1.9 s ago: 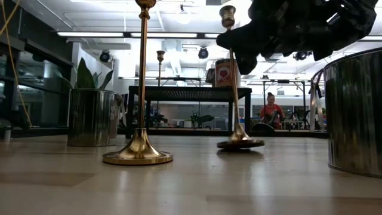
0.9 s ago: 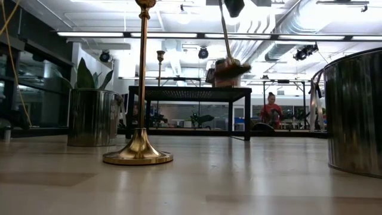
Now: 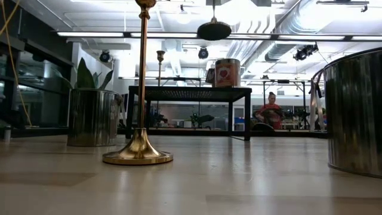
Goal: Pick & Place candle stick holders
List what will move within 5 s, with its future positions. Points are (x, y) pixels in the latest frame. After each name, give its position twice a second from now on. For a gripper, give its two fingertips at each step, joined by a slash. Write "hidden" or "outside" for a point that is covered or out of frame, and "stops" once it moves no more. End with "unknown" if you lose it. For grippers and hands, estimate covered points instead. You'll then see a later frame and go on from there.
brass candlestick holder: (214, 11) (214, 11) (212, 9) (212, 9) (210, 10) (198, 15) (189, 27) (184, 46) (181, 55) (179, 58) (178, 59)
robot's left gripper: outside outside outside outside outside outside (189, 14)/(190, 14) (185, 41)/(186, 41) (180, 52)/(180, 52) (176, 54)/(176, 54) (176, 54)/(177, 54)

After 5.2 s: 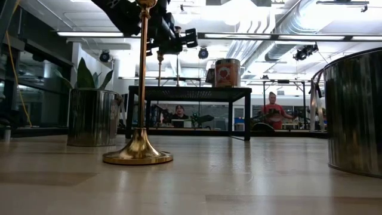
robot's left gripper: (176, 54)/(177, 54) (178, 56)/(178, 56) (179, 57)/(180, 57) (179, 57)/(183, 57) (178, 48)/(183, 48) (172, 38)/(177, 39) (157, 1)/(163, 2) outside outside outside outside

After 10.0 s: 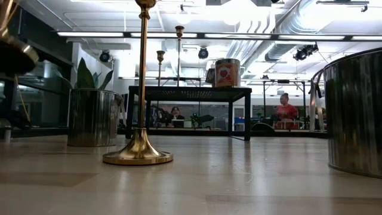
brass candlestick holder: (9, 33) (110, 5) (141, 20) (154, 38) (160, 49) (161, 52) (159, 53) (155, 53) (156, 58) stops
robot's left gripper: outside outside (153, 6)/(153, 5) (163, 31)/(163, 31) (165, 47)/(165, 47) (164, 48)/(164, 48) (162, 45)/(163, 45) (158, 46)/(158, 46) (159, 53)/(159, 53) stops

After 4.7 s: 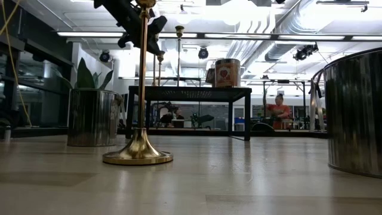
robot's left gripper: (158, 55)/(158, 55) (157, 56)/(159, 55) (159, 54)/(162, 53) (158, 55)/(164, 52) (152, 51)/(161, 47) (145, 37)/(150, 26) (137, 18)/(140, 1) (130, 2)/outside (130, 5)/outside (134, 26)/outside (149, 55)/(135, 27)
robot's right gripper: outside outside outside outside outside/(249, 2) outside/(251, 5) outside/(253, 2) outside/(256, 1) outside/(268, 5) outside/(280, 7) outside/(281, 5)

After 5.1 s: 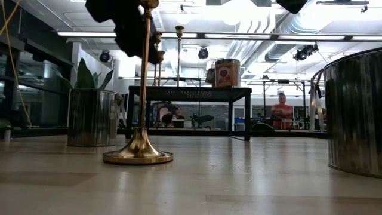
brass candlestick holder: (143, 80) (144, 80) (145, 80) (149, 79) (159, 73) (195, 42) (191, 34) (186, 31) (171, 45) (165, 52) (164, 53)
robot's left gripper: (154, 55)/(140, 27) (158, 55)/(147, 30) (155, 48)/(148, 35) (154, 42)/(152, 39) (163, 32)/(163, 30) (189, 15)/(189, 14) (192, 8)/(193, 8) (178, 26)/(178, 26) (169, 43)/(169, 42) (165, 49)/(166, 49) (164, 49)/(164, 49)
robot's right gripper: outside/(281, 5) outside/(281, 5) outside/(280, 6) outside/(280, 6) outside/(281, 6) outside/(281, 6) outside/(281, 6) outside/(279, 9) (278, 6)/(275, 15) (276, 8)/(274, 16) (275, 7)/(273, 15)

